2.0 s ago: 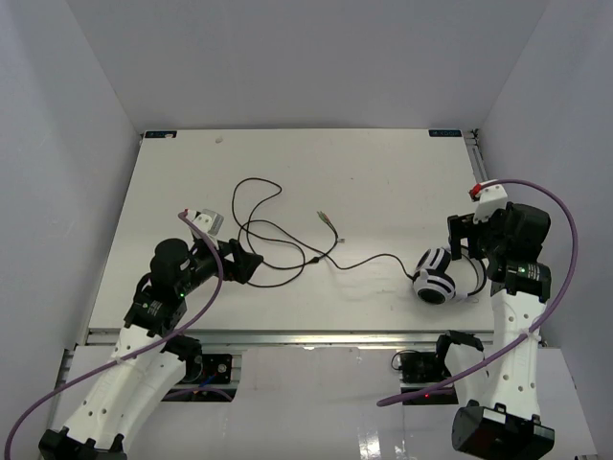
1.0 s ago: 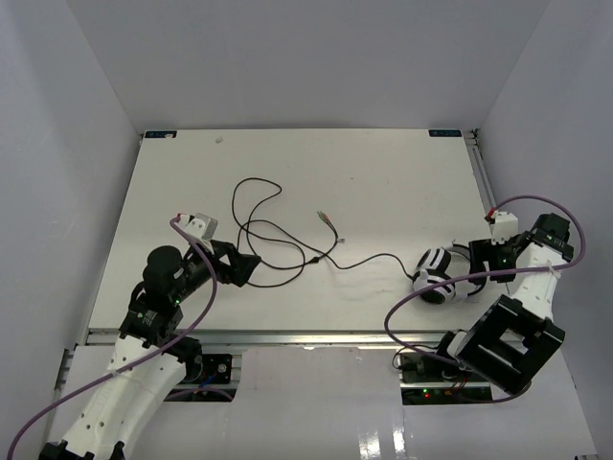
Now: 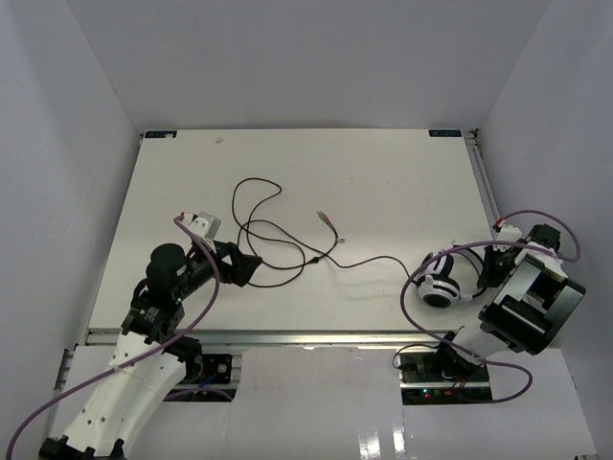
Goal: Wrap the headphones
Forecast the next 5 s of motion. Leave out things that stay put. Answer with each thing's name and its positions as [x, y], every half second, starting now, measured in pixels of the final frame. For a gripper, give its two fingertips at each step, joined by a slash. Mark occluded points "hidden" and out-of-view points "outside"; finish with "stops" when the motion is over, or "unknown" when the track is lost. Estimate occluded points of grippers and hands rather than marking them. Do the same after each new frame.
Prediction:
white and black headphones: [448, 277] [441, 275] [407, 227] [395, 204] [391, 261] [396, 262] [396, 262] [397, 260] [396, 261] [395, 252] [396, 227]
robot's left gripper: [235, 246]/[261, 257] [240, 247]/[264, 260] [254, 246]/[273, 264] [301, 242]/[317, 269] [269, 239]/[293, 261] [255, 245]/[281, 265] [257, 248]/[283, 267] [258, 248]/[283, 268] [260, 249]/[284, 269] [275, 256]/[295, 278] [295, 251]/[310, 284]
robot's right gripper: [479, 284]/[482, 285] [483, 269]/[484, 269] [437, 204]/[438, 203] [426, 174]/[427, 174] [420, 250]/[421, 250] [426, 257]/[428, 258] [411, 247]/[430, 241] [414, 242]/[424, 234] [416, 240]/[419, 238] [419, 235]/[420, 234] [432, 199]/[433, 199]

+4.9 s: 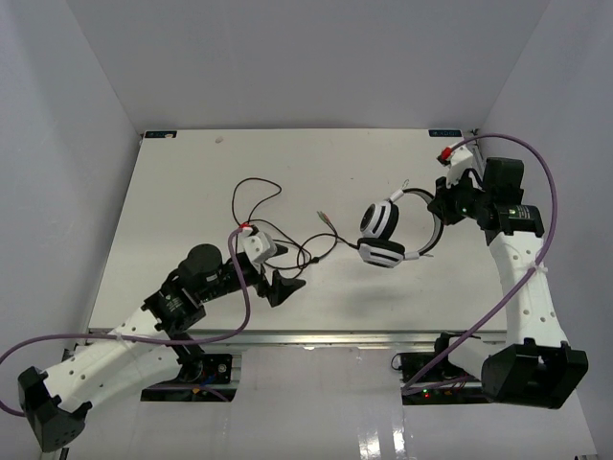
white and black headphones: [397, 229] [395, 220] [394, 213] [392, 210] [392, 206] [398, 213] [389, 238] [383, 239] [375, 198] [373, 190] [373, 191]
black headphone cable: [282, 236] [281, 235] [280, 235] [280, 234] [280, 233] [283, 230] [285, 235] [286, 234] [290, 236] [293, 233] [294, 232]
robot's left gripper: [289, 250]/[306, 281] [290, 243]/[308, 275] [279, 236]/[303, 260] [291, 241]/[313, 261] [301, 244]/[304, 246] [306, 236]/[306, 236] [303, 245]/[303, 245] [300, 225]/[300, 225] [337, 266]/[337, 266] [334, 276]/[334, 276] [337, 269]/[337, 269]
robot's right gripper: [429, 207]/[430, 206] [429, 194]/[431, 193] [427, 185]/[428, 184] [426, 180]/[427, 179] [423, 178]/[425, 177] [435, 186]/[436, 186] [421, 204]/[423, 203] [413, 206]/[415, 205] [411, 187]/[413, 186] [411, 173]/[413, 173] [412, 177]/[414, 177]

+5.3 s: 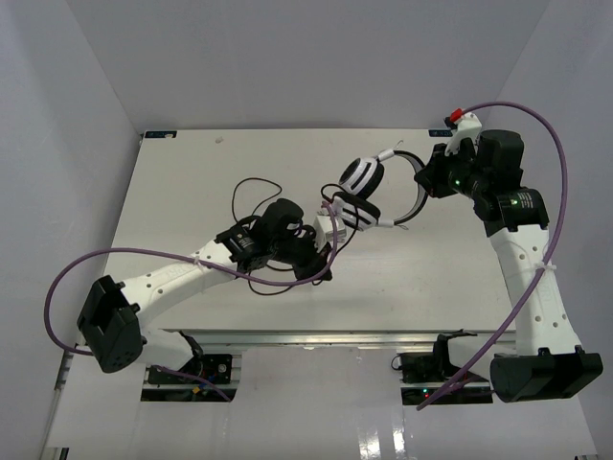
white and black headphones: [374, 193] [374, 185] [373, 177] [376, 164] [385, 153] [398, 152] [405, 165] [391, 201] [370, 267] [364, 289] [362, 257]
black headphone cable: [293, 233] [294, 229] [297, 229] [302, 227] [308, 221] [315, 221] [315, 225] [306, 236] [300, 240] [301, 234] [304, 230]
robot's left gripper: [331, 276]/[331, 276] [325, 268]/[325, 268] [358, 262]/[358, 263] [372, 259]/[374, 262] [361, 245]/[368, 256] [341, 246]/[350, 259] [327, 254]/[330, 257] [308, 230]/[308, 230] [294, 202]/[294, 202] [301, 181]/[301, 181] [313, 193]/[313, 193]
robot's right gripper: [416, 175]/[417, 175] [410, 175]/[411, 175] [404, 173]/[405, 173] [410, 168]/[411, 168] [406, 160]/[406, 160] [409, 155]/[409, 156] [417, 153]/[417, 153] [415, 162]/[416, 161] [384, 226]/[385, 224] [378, 246]/[378, 244] [383, 228]/[384, 227]

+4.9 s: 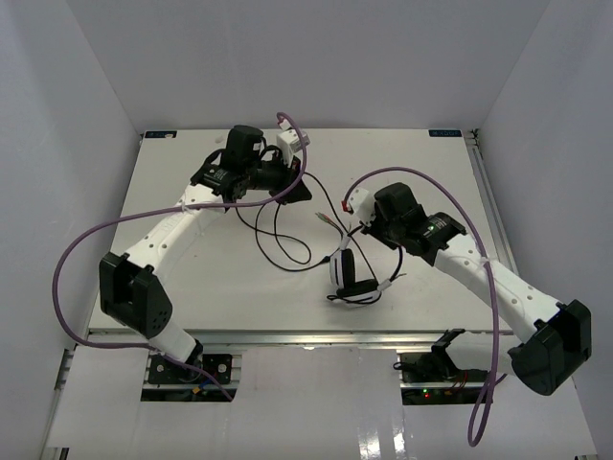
white and black headphones: [361, 269] [366, 223] [370, 186] [374, 166] [383, 149] [399, 145] [393, 204] [369, 267] [362, 232] [361, 192] [363, 167]
black headphone cable: [303, 233] [306, 222] [309, 214] [321, 212] [326, 204] [341, 201] [336, 223] [326, 245] [326, 232] [335, 218] [344, 217]
robot's left gripper: [311, 195]/[311, 195] [325, 191]/[325, 191] [356, 228]/[356, 228] [374, 243]/[375, 244] [364, 260]/[366, 262] [333, 265]/[337, 268] [307, 235]/[307, 236] [306, 183]/[307, 183] [322, 204]/[323, 205] [368, 241]/[369, 242] [396, 272]/[401, 280]
robot's right gripper: [383, 231]/[384, 229] [392, 209]/[393, 208] [411, 160]/[413, 159] [419, 157]/[420, 157] [426, 151]/[427, 152] [439, 143]/[440, 143] [416, 180]/[417, 179] [395, 227]/[396, 226] [395, 199]/[396, 198] [396, 167]/[398, 166] [407, 153]/[408, 153]

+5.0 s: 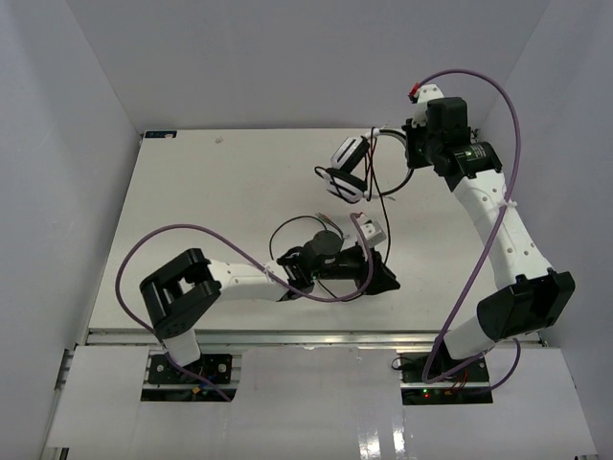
white and black headphones: [363, 166] [376, 145] [396, 155] [403, 227] [407, 275] [401, 269] [373, 223] [361, 180] [374, 145] [381, 135] [390, 134]
black headphone cable: [345, 217] [349, 213] [360, 215] [357, 240] [351, 252] [350, 245] [341, 224] [342, 212] [367, 206] [374, 201] [376, 197]
robot's left gripper: [396, 276]/[400, 284] [374, 318]/[376, 321] [367, 315]/[367, 315] [324, 262]/[324, 262] [306, 192]/[306, 192] [313, 180]/[313, 180] [319, 194]/[319, 194] [391, 249]/[391, 249] [406, 309]/[407, 311] [390, 346]/[391, 348] [360, 341]/[360, 341]
robot's right gripper: [408, 153]/[410, 153] [426, 135]/[428, 135] [448, 129]/[449, 129] [435, 157]/[436, 156] [426, 231]/[426, 229] [416, 223]/[417, 221] [407, 185]/[408, 184] [399, 159]/[401, 158] [424, 136]/[426, 136] [429, 131]/[430, 131] [440, 127]/[441, 127]

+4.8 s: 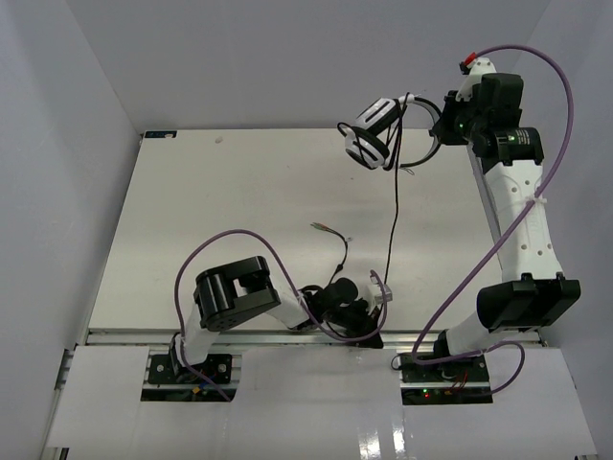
white and black headphones: [387, 132] [395, 138] [395, 169] [384, 231] [363, 265] [346, 212] [345, 195] [363, 161] [374, 156] [383, 165] [374, 195]
black headphone cable: [375, 198] [377, 196] [371, 206] [348, 231] [333, 245] [331, 214] [334, 218] [355, 204] [366, 204] [365, 211] [356, 225]
robot's left gripper: [383, 347]/[383, 347] [348, 323]/[348, 323] [315, 269]/[315, 269] [287, 202]/[287, 202] [302, 173]/[302, 173] [326, 184]/[326, 184] [365, 238]/[365, 238] [391, 296]/[395, 300] [376, 309]/[376, 309] [347, 289]/[347, 289] [339, 263]/[340, 267]
robot's right gripper: [435, 128]/[437, 128] [440, 125]/[441, 125] [431, 137]/[432, 136] [427, 187]/[428, 186] [382, 228]/[383, 226] [379, 183]/[381, 182] [381, 174]/[382, 173] [407, 145]/[408, 145] [416, 142]/[418, 142] [435, 145]/[436, 145] [401, 178]/[402, 176]

